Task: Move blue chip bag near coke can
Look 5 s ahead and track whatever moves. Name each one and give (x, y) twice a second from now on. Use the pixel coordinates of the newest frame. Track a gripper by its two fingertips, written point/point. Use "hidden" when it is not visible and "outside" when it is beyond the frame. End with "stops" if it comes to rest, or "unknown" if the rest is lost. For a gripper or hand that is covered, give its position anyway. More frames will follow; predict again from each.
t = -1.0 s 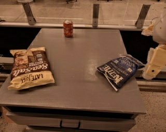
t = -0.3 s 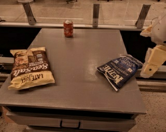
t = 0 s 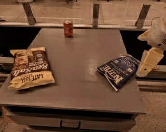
blue chip bag: (120, 71) (120, 71) (120, 71) (119, 69) (118, 66) (118, 53) (113, 47) (95, 36) (80, 31) (76, 30) (76, 32)
robot gripper: (139, 75)/(138, 38) (132, 76)/(133, 46) (125, 78)/(126, 55) (121, 73)/(123, 59) (121, 64)/(122, 60) (122, 51)/(124, 47) (117, 45)/(119, 42) (100, 35)/(102, 32) (85, 29)/(86, 27) (78, 29)/(80, 26) (78, 33)/(80, 27)

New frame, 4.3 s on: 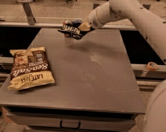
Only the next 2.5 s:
blue chip bag: (75, 30) (76, 32) (77, 34) (78, 35) stops
robot gripper: (79, 28)/(80, 26) (78, 32)/(80, 27) (77, 36)/(80, 28) (81, 36)/(86, 24) (96, 31)/(105, 10) (106, 27)/(117, 1)

